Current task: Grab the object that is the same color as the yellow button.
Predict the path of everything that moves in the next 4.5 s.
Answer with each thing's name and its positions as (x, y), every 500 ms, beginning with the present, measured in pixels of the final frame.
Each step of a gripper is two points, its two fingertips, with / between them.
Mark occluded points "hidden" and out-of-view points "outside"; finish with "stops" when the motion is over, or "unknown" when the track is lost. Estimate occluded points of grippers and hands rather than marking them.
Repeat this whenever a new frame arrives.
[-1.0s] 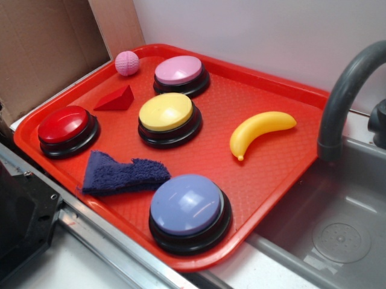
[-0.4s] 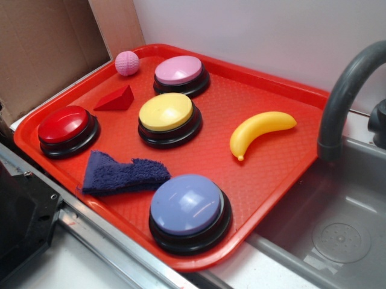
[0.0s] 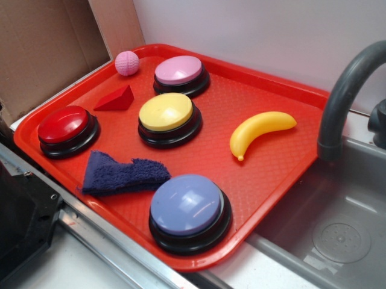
robot's right gripper: outside outside outside (226, 22)/(262, 31) (223, 49)/(252, 63) (225, 79)/(249, 98) (247, 102)/(271, 121) (260, 127)/(282, 148) (259, 135)/(275, 152) (255, 137)/(269, 152)

